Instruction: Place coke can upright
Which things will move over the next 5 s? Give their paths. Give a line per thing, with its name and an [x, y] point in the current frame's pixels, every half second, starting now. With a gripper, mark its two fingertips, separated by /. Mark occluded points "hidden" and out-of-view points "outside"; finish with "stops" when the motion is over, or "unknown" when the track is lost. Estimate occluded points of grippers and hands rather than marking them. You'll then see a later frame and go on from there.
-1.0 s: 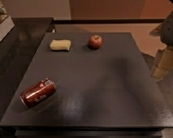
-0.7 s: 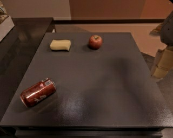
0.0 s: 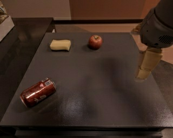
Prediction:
red coke can: [38, 92] [38, 92] [38, 92] [38, 92] [38, 92] [38, 92] [38, 92] [38, 92] [37, 91] [37, 82] [36, 71]
robot gripper: [140, 80]/[132, 33] [113, 82]/[101, 32] [91, 86]/[78, 35] [75, 91]/[61, 41] [67, 98]/[51, 50] [58, 105]/[41, 59] [53, 110]/[35, 67] [48, 106]/[36, 77] [44, 100]/[36, 84] [42, 92]/[37, 76] [40, 82]/[39, 65]

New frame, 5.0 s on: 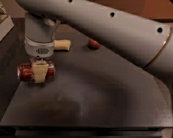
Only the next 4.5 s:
red coke can: [36, 71] [39, 65] [44, 61] [48, 61] [53, 60] [55, 63] [56, 66] [57, 69] [57, 71] [60, 71]
robot gripper: [40, 82]/[39, 65] [40, 76]/[40, 59] [41, 72]/[44, 55] [44, 70]/[47, 54] [47, 68]/[51, 54] [49, 71]/[52, 57] [50, 75]/[54, 60] [51, 77]/[54, 62] [51, 79]/[54, 64] [56, 92]/[61, 56]

